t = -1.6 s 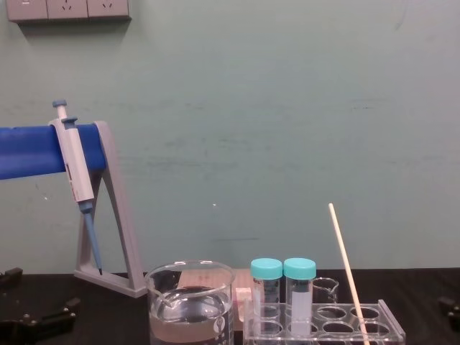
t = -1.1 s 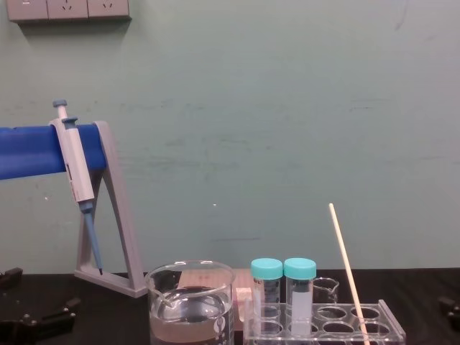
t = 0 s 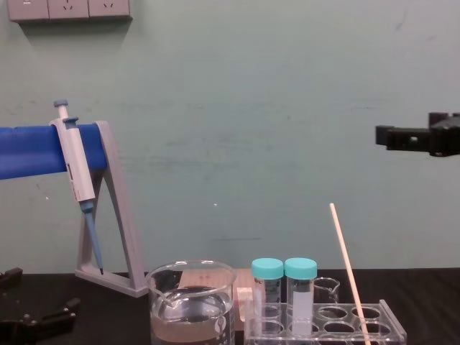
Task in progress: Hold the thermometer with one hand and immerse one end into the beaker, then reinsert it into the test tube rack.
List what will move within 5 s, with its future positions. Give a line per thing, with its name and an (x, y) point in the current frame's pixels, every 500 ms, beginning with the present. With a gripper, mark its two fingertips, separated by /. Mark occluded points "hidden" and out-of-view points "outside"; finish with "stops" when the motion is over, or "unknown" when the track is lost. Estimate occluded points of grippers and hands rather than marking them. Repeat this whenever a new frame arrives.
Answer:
thin wooden stick (thermometer): (352, 285) (352, 285) (352, 285) (352, 285) (352, 285) (352, 285) (353, 285) (355, 285) (357, 282) (359, 261) (361, 203)
right gripper: (378, 135)/(432, 123) (353, 166)/(399, 156) (328, 197)/(365, 190) (313, 214)/(345, 208) (307, 229)/(337, 223) (305, 230)/(336, 224) (312, 230)/(336, 224) (322, 229)/(335, 225) (330, 226)/(335, 222) (334, 204)/(339, 200) (341, 143)/(347, 141)

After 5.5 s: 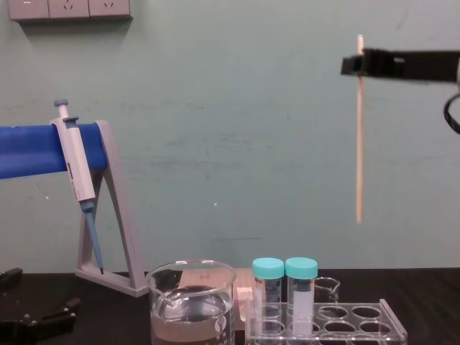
thin wooden stick (thermometer): (360, 129) (297, 106) (233, 140) (201, 165) (191, 180) (184, 198) (183, 214) (183, 229) (183, 238) stops
right gripper: (344, 67)/(349, 65) (281, 43)/(286, 40) (215, 75)/(220, 72) (179, 99)/(183, 98) (168, 116)/(172, 117) (162, 134)/(166, 136) (161, 149)/(164, 151) (160, 163)/(164, 165) (160, 172)/(163, 174) stops

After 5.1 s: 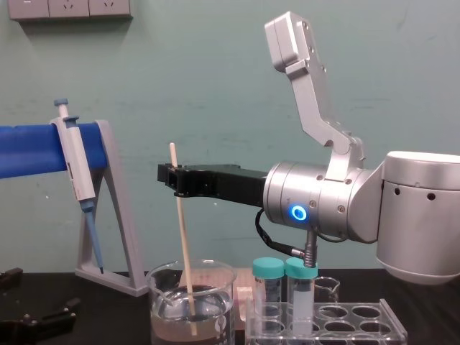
thin wooden stick (thermometer): (183, 239) (183, 239) (183, 239) (183, 239) (183, 239) (183, 239) (182, 235) (186, 203) (197, 129) (251, 76) (325, 89)
right gripper: (160, 172)/(164, 175) (160, 172)/(164, 175) (160, 172)/(164, 175) (160, 172)/(164, 175) (160, 172)/(164, 175) (160, 172)/(164, 175) (159, 168)/(163, 170) (165, 136)/(169, 137) (180, 61)/(184, 61) (235, 9)/(240, 9) (308, 22)/(313, 21)

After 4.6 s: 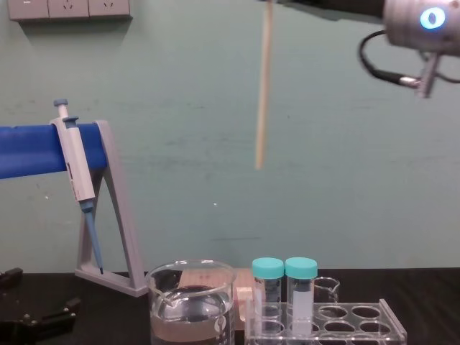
thin wooden stick (thermometer): (265, 68) (340, 95) (397, 127) (389, 157) (378, 183) (367, 208) (360, 231) (357, 254) (356, 266) (351, 267) (348, 274)
right gripper: (249, 0)/(254, 0) (323, 27)/(328, 26) (379, 59)/(385, 58) (372, 91)/(377, 91) (360, 118)/(364, 119) (348, 144)/(352, 146) (339, 169)/(343, 171) (336, 193)/(340, 195) (334, 205)/(339, 207) (328, 206)/(339, 211) (320, 204)/(345, 207)

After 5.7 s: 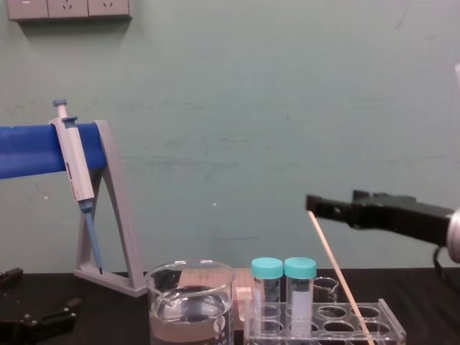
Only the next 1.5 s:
right gripper: (308, 203)/(355, 200) (336, 150)/(392, 151) (367, 176)/(432, 174) (373, 181)/(439, 179)

